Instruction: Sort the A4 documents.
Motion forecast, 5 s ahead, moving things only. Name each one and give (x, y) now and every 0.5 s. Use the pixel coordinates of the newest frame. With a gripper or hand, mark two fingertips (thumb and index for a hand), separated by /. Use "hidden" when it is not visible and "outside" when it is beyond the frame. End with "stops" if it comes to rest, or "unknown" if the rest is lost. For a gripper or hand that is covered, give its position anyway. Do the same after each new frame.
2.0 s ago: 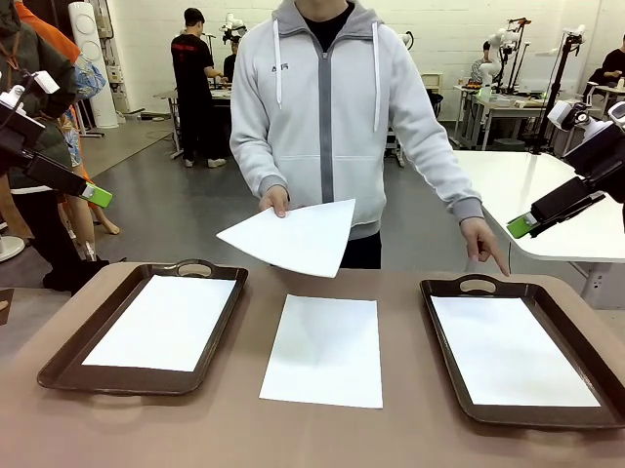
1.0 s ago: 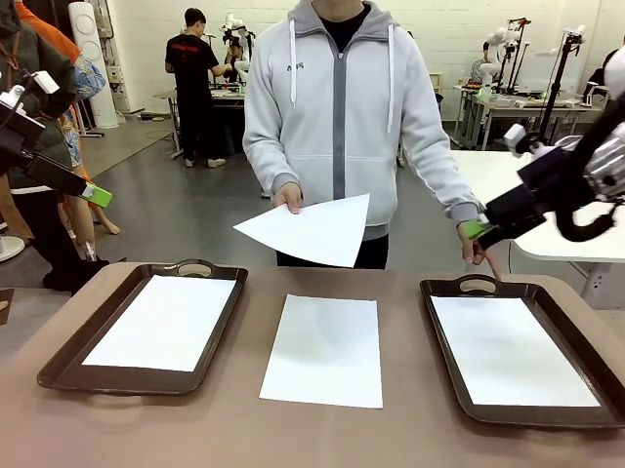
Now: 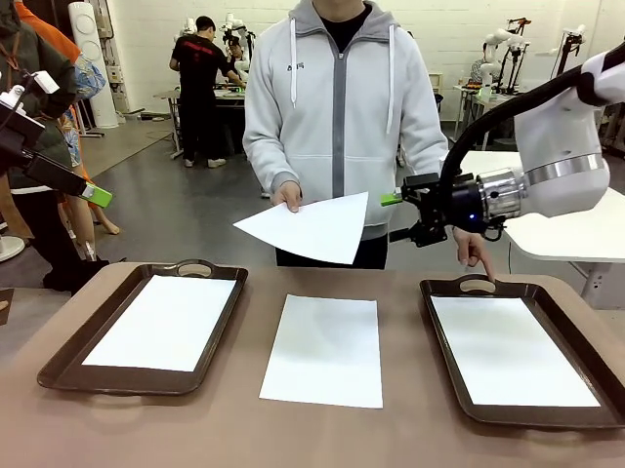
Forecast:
white A4 sheet: (312, 226) (315, 228) (315, 230) (315, 231) (315, 232) (316, 232) (318, 230) (318, 233) (317, 241) (321, 245) (325, 246)
hand on the left: (294, 211)/(291, 217) (295, 212)/(292, 218) (296, 213)/(293, 220) (296, 214)/(293, 220) (295, 214)/(292, 220) (296, 213)/(292, 220) (298, 212)/(293, 219) (298, 212)/(293, 219) (294, 216)/(292, 221) (292, 229)/(299, 227) (292, 242)/(306, 234)
robot's right gripper: (389, 236)/(381, 202) (370, 249)/(359, 214) (353, 249)/(343, 212) (349, 244)/(346, 204) (343, 244)/(341, 205) (336, 234)/(335, 214) (339, 227)/(338, 224) (341, 228)/(341, 228) stops

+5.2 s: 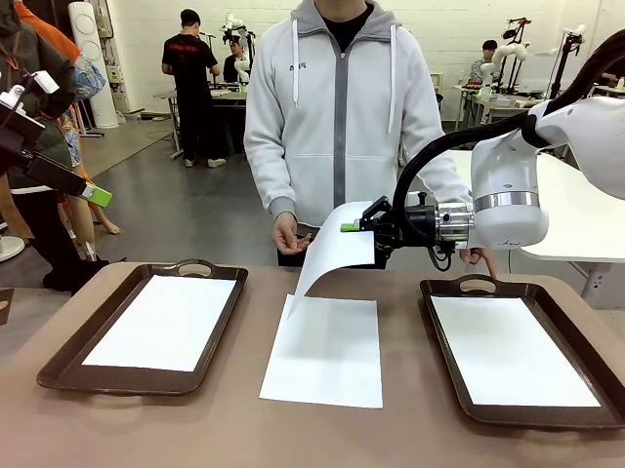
white A4 sheet: (327, 246) (328, 246) (330, 245) (381, 238) (447, 268) (473, 297) (500, 325) (519, 347) stops
hand on the left: (293, 247)/(310, 237) (312, 186)/(313, 192) (313, 2)/(307, 0) outside outside outside outside (270, 261)/(265, 264) stops
hand on the right: (476, 260)/(495, 279) (474, 261)/(492, 279) (474, 258)/(492, 276) (474, 255)/(492, 273) (474, 255)/(492, 274) (474, 256)/(493, 274) (475, 257)/(494, 275) (476, 257)/(494, 275) (475, 257)/(494, 274) (466, 250)/(480, 260) (424, 251)/(432, 255)
robot's right gripper: (340, 230)/(340, 229) (340, 230)/(340, 229) (341, 229)/(341, 229) (386, 220)/(385, 220) (449, 245)/(449, 245) (484, 274)/(484, 273) (515, 316)/(515, 316) (531, 329)/(531, 329) (528, 328)/(527, 327) (535, 332)/(521, 321) (555, 335)/(524, 314)

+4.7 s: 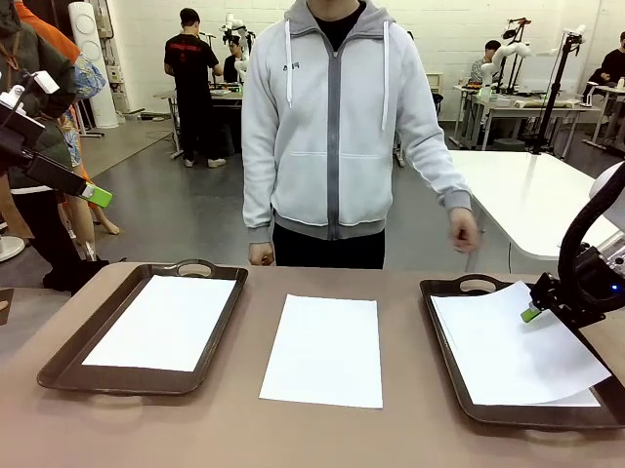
hand on the right: (461, 246)/(472, 251) (399, 255)/(406, 259) (384, 262)/(390, 267) stops
robot's right gripper: (543, 332)/(522, 318) (562, 336)/(527, 313) (570, 331)/(533, 309) (570, 331)/(533, 308) (570, 331)/(533, 308) (570, 331)/(533, 308) (569, 328)/(533, 307) (506, 278)/(475, 271) (467, 228)/(450, 227) (470, 212)/(457, 209) (470, 209)/(456, 205)

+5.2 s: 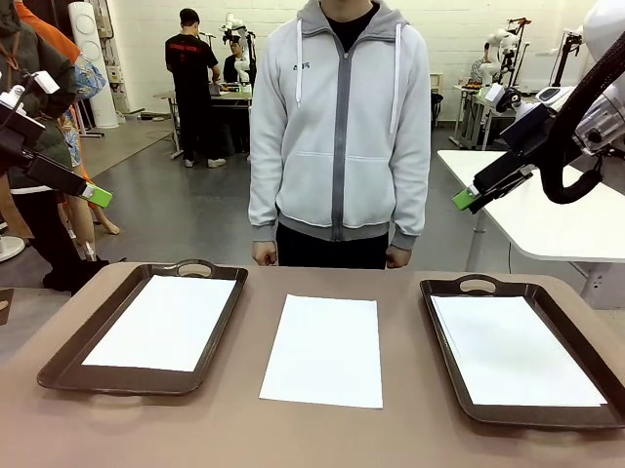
white A4 sheet: (326, 351) (326, 351) (326, 351) (326, 351) (328, 345) (330, 317) (333, 288) (322, 258) (320, 239) (335, 236) (331, 232)
hand on the left: (273, 260)/(269, 265) (271, 260)/(267, 265) (283, 249)/(285, 255) (295, 289)/(284, 297) (294, 295)/(286, 294) (292, 275)/(286, 277) (290, 255)/(285, 260) (286, 233)/(281, 239) (289, 219)/(283, 225) (304, 219)/(296, 224) (300, 218)/(297, 223)
hand on the right: (389, 262)/(394, 267) (387, 263)/(393, 268) (381, 246)/(384, 256) (373, 262)/(384, 270) (375, 258)/(383, 266) (374, 258)/(377, 263) (374, 257)/(372, 261) (361, 240)/(367, 244) (354, 225)/(366, 230) (361, 221)/(372, 226) (358, 219)/(369, 224)

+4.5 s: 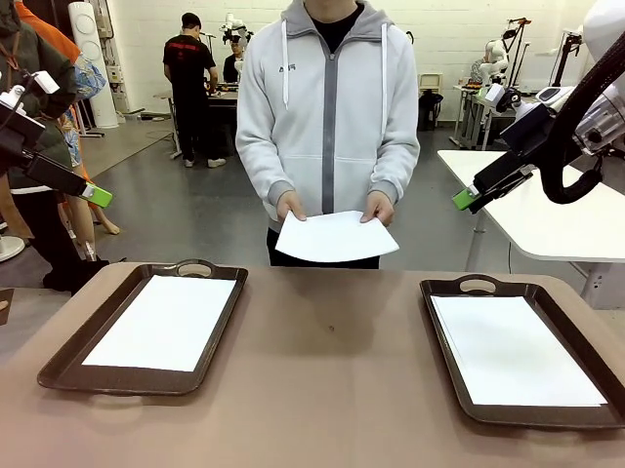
white A4 sheet: (335, 236) (331, 232) (328, 229) (308, 231) (285, 235) (300, 236) (310, 235) (321, 233) (328, 231) (332, 230) (333, 229)
hand on the left: (304, 219)/(296, 224) (300, 218)/(297, 223) (297, 217)/(298, 222) (284, 217)/(291, 218) (269, 217)/(283, 214) (284, 214)/(296, 213) (289, 215)/(292, 219) (294, 215)/(294, 221) (297, 215)/(296, 221) stops
hand on the right: (361, 221)/(372, 226) (358, 219)/(369, 224) (354, 217)/(367, 223) (400, 232)/(421, 244) (459, 253)/(490, 272) (465, 255)/(493, 279) (471, 255)/(497, 279) stops
robot's right gripper: (470, 208)/(457, 205) (470, 208)/(457, 205) (470, 208)/(457, 205) (470, 208)/(457, 205) (470, 208)/(457, 205) (470, 208)/(457, 205) (469, 209)/(456, 204) (438, 236)/(422, 216) (398, 234)/(388, 201) (375, 248)/(365, 213) (365, 243)/(358, 203)

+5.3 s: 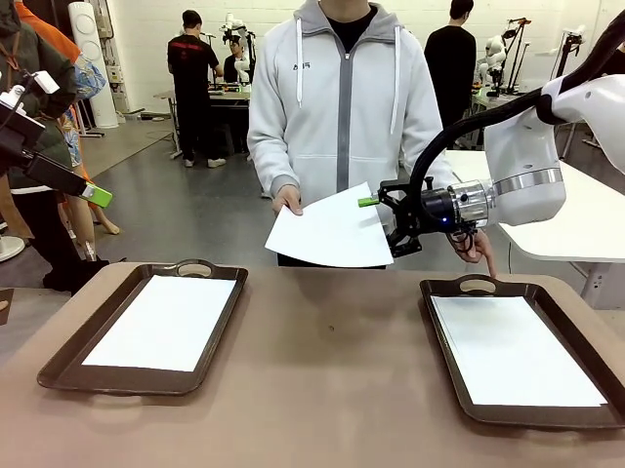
white A4 sheet: (332, 229) (330, 227) (329, 228) (330, 231) (328, 237) (331, 242) (335, 246) (340, 247) (345, 248) (383, 257) (459, 271)
hand on the left: (299, 214)/(296, 220) (297, 213)/(294, 219) (298, 214)/(294, 219) (299, 215)/(295, 221) (296, 213)/(292, 220) (286, 213)/(285, 221) (278, 216)/(284, 224) (270, 235)/(272, 241) (263, 257)/(257, 261) (264, 260)/(258, 264) (267, 259)/(262, 264)
hand on the right: (472, 256)/(494, 280) (468, 254)/(491, 278) (469, 255)/(491, 278) (472, 257)/(494, 280) (473, 258)/(495, 282) (473, 258)/(494, 282) (469, 258)/(489, 280) (466, 258)/(486, 279) (463, 257)/(483, 279) (458, 257)/(479, 278) (456, 256)/(477, 277)
robot's right gripper: (365, 245)/(358, 204) (363, 241)/(357, 206) (352, 234)/(350, 219) (351, 228)/(351, 226) (351, 227)/(351, 227) (352, 227)/(352, 226) (352, 227)/(352, 226) (352, 227)/(352, 226) (352, 227)/(352, 226) (378, 237)/(378, 237) (466, 244)/(466, 244)

